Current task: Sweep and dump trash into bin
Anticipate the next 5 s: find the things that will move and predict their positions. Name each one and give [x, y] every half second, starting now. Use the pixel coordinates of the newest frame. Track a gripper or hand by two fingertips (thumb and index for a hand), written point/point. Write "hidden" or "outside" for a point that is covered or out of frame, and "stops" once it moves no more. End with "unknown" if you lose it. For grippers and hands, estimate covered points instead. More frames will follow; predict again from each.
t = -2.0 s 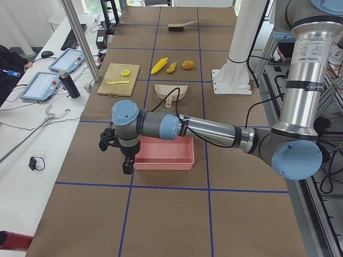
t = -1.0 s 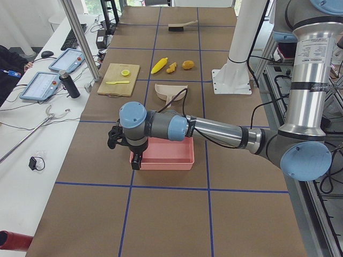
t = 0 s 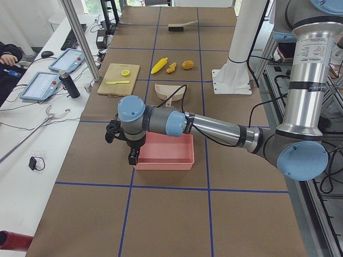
person's hand: [16, 58]/[14, 64] outside outside outside outside [4, 71]/[3, 77] [12, 70]/[10, 76] [25, 68]/[23, 74] [29, 68]/[28, 73] stops
robot's left gripper: [135, 161]/[140, 143] [124, 133]/[133, 117] [124, 102]/[136, 92] [133, 82]/[146, 75] [138, 75]/[152, 70] [143, 73]/[157, 69] [151, 74]/[165, 72] [158, 86]/[172, 86] [163, 97]/[176, 97] stops
robot's right gripper: [171, 7]/[171, 3] [171, 7]/[171, 3] [170, 8]/[170, 4] [170, 9]/[169, 5] [170, 9]/[169, 5] [173, 11]/[173, 6] [180, 17]/[180, 13] [188, 19]/[189, 15] [191, 23]/[192, 19] [193, 27]/[194, 22] [195, 27]/[196, 22]

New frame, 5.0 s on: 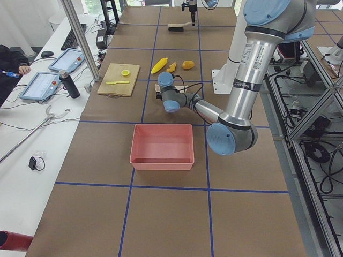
wooden hand brush with black bristles: [180, 26] [179, 26] [179, 27] [180, 33] [182, 40] [186, 45] [190, 50] [191, 54] [189, 58] [184, 60] [179, 63]
robot's right gripper: [196, 27]/[196, 22] [196, 26]/[196, 24] [196, 26]/[196, 25] [198, 31]/[198, 30] [199, 38]/[199, 37] [202, 44]/[202, 42] [211, 46]/[211, 45] [212, 52]/[212, 50] [207, 55]/[208, 53] [201, 58]/[202, 56] [198, 60]/[199, 58]

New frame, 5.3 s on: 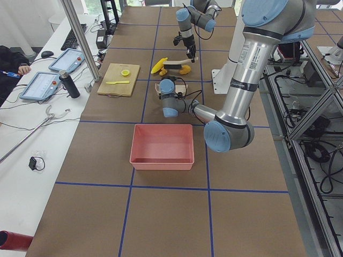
wooden hand brush with black bristles: [176, 64] [181, 64] [187, 63] [189, 64] [180, 68] [178, 63] [177, 58] [175, 53] [168, 52] [161, 51] [157, 53]
orange-brown toy potato: [185, 70] [185, 70] [185, 70] [183, 71] [179, 76] hidden hidden hidden hidden hidden hidden
robot's right gripper: [195, 62]/[196, 60] [198, 52]/[199, 50] [211, 56]/[212, 54] [206, 64]/[207, 62] [197, 67]/[198, 65] [192, 73]/[194, 71] [193, 58]/[194, 57] [194, 49]/[196, 47] [191, 42]/[191, 40] [181, 44]/[181, 42] [176, 49]/[175, 47]

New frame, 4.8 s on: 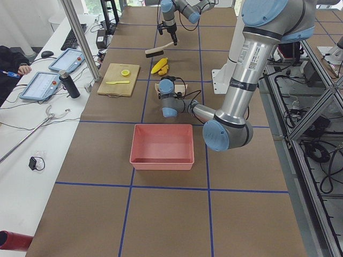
wooden hand brush with black bristles: [157, 51] [157, 55] [163, 61] [169, 66] [172, 68] [174, 70] [174, 70] [173, 67] [172, 64] [172, 57] [172, 51]
yellow toy corn cob: [159, 65] [159, 65] [161, 68] [163, 72] [164, 76] [165, 79] [166, 80] [167, 77] [167, 73] [166, 64] [166, 56]
toy ginger root: [163, 70] [163, 70] [166, 72] [168, 77] [171, 81] [174, 85] [175, 88] stops
robot's right gripper: [176, 46]/[176, 44] [178, 51]/[177, 49] [185, 56]/[183, 54] [190, 60]/[189, 58] [193, 62]/[193, 60] [195, 64]/[194, 62] [197, 66]/[196, 64] [197, 67]/[196, 65] [193, 58]/[193, 57] [191, 53]/[191, 51] [192, 46]/[192, 44]

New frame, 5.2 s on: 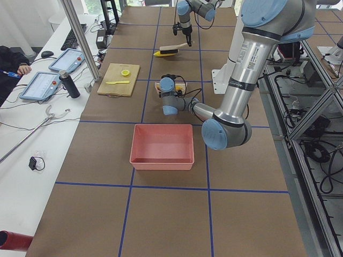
wooden hand brush with black bristles: [171, 49] [170, 40] [167, 37] [165, 39] [164, 42] [168, 43] [168, 41] [168, 43] [167, 48] [170, 53] [174, 57]
yellow toy corn cob: [166, 53] [165, 49] [165, 48] [165, 48] [165, 50] [166, 52] [166, 52] [166, 53] [167, 54] [167, 59] [168, 68]
robot's right gripper: [191, 46]/[191, 44] [189, 37]/[189, 35] [187, 32]/[187, 29] [183, 38]/[183, 35] [184, 42]/[183, 39] [189, 39]/[189, 37] [190, 33]/[190, 31] [186, 42]/[185, 39] [187, 47]/[187, 45] [194, 53]/[194, 51] [202, 57]/[202, 54]

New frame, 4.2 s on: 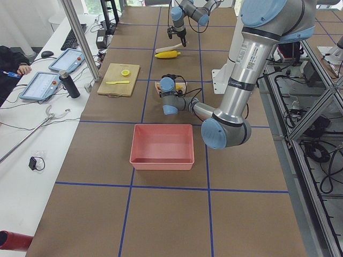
wooden hand brush with black bristles: [167, 50] [172, 55] [176, 60] [178, 65] [175, 71] [175, 74] [175, 76] [175, 77] [176, 77] [175, 69] [174, 63]
yellow toy corn cob: [167, 55] [168, 63] [168, 72] [168, 78] [168, 78] [168, 80] [168, 81] [169, 82] stops
robot's right gripper: [190, 49]/[189, 47] [198, 54]/[197, 52] [202, 58]/[202, 56] [198, 64]/[198, 62] [197, 69]/[196, 67] [195, 75]/[195, 73] [196, 75]/[196, 73] [198, 75]/[197, 73] [198, 75]/[198, 73] [199, 71]/[198, 69] [192, 54]/[192, 52]

